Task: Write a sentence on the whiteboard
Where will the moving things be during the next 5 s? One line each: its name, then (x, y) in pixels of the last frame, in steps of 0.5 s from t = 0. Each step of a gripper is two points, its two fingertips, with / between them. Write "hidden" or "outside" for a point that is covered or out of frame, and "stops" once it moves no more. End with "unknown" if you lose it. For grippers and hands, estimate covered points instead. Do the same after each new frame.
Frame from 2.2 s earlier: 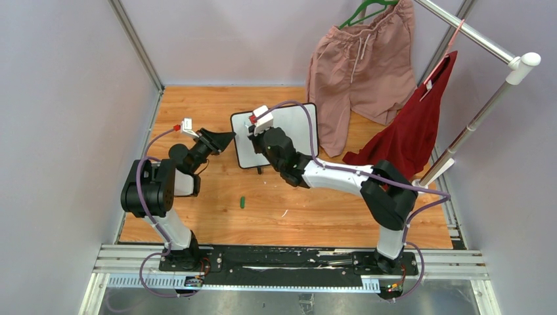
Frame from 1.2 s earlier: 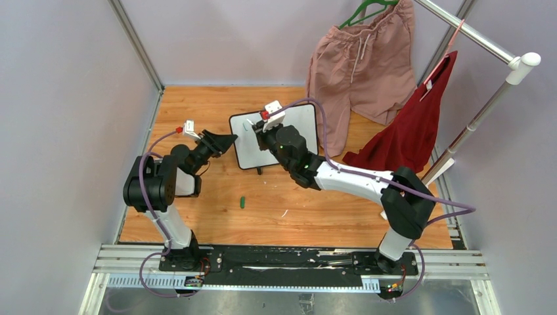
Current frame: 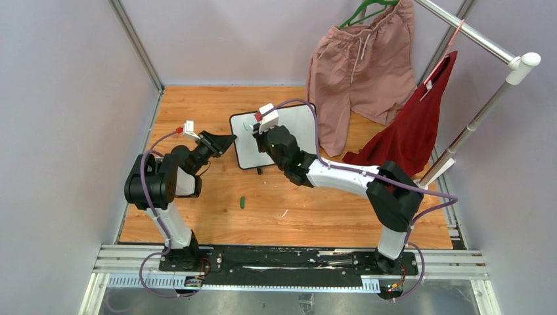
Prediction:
white marker with green tip: (256, 129) (255, 131) (256, 138) (260, 140) stops
robot's left gripper: (234, 136)/(235, 135) (234, 136)/(235, 135) (234, 136)/(235, 135) (233, 137)/(237, 135) (234, 137)/(236, 135) (234, 138)/(236, 137) (234, 141)/(239, 140) (235, 144)/(240, 144) stops
robot's right gripper: (255, 129)/(257, 128) (254, 132)/(256, 131) (256, 139)/(258, 138) (258, 138)/(260, 137) (259, 135)/(261, 134) (259, 137)/(261, 136) stops

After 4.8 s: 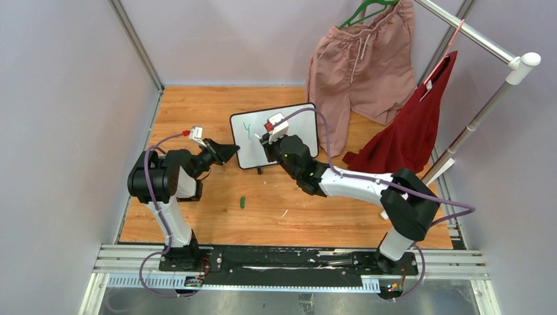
white marker with green tip: (264, 139) (263, 139) (260, 134) (260, 135) (261, 136) (263, 136) (263, 134) (262, 131) (261, 130) (264, 130) (268, 127)
robot's right gripper: (261, 139)/(263, 138) (262, 138)/(264, 137) (259, 133)/(261, 132) (259, 134)/(261, 133) (260, 136)/(262, 135) (263, 137)/(265, 136) (263, 134)/(265, 133) (262, 131)/(264, 130) (259, 133)/(261, 132) (262, 130)/(264, 129) (267, 126)/(269, 125)

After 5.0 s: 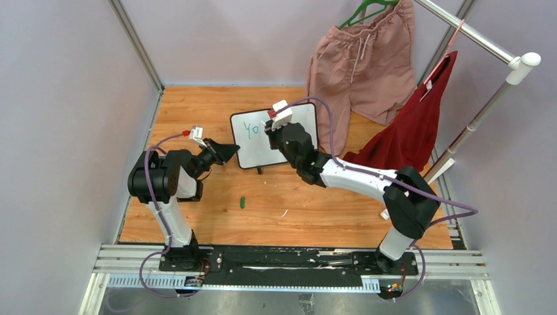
white marker with green tip: (268, 127) (266, 128) (267, 130) (268, 132) (270, 133) (272, 131) (272, 128) (280, 123) (290, 119) (288, 122) (286, 121)
robot's right gripper: (267, 126)/(269, 125) (266, 128)/(268, 127) (266, 130)/(268, 129) (269, 134)/(271, 133) (272, 134)/(274, 133) (273, 132)/(275, 131) (273, 127)/(275, 126) (277, 126)/(279, 125) (289, 118)/(291, 118) (287, 122)/(289, 121) (285, 121)/(287, 120)

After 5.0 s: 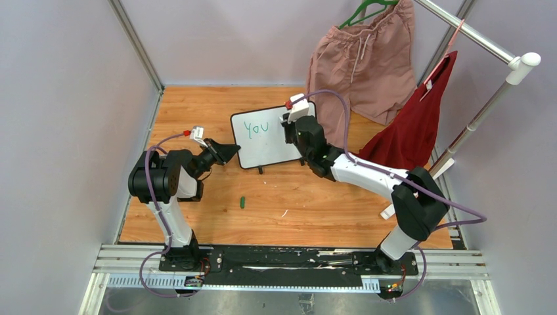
white marker with green tip: (285, 121) (283, 123) (281, 125) (283, 131) (288, 131) (292, 131) stops
robot's right gripper: (285, 121)/(287, 121) (282, 121)/(284, 120) (279, 126)/(281, 126) (282, 133)/(284, 132) (287, 131)/(289, 131) stops

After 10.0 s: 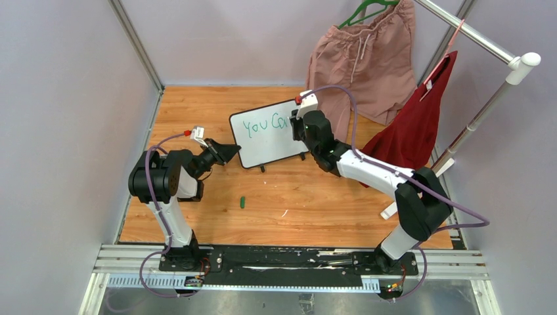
white marker with green tip: (295, 117) (295, 120) (296, 122) (296, 121) (294, 117) (296, 115) (297, 115) (301, 118) (294, 127) (277, 142) (269, 148)
robot's right gripper: (293, 120)/(295, 120) (293, 121)/(295, 120) (294, 127)/(297, 126) (293, 124)/(296, 123) (291, 120)/(294, 119) (294, 118)/(296, 118) (295, 119)/(297, 118) (297, 124)/(300, 123) (287, 130)/(289, 129) (268, 149)/(270, 148) (267, 147)/(269, 146)

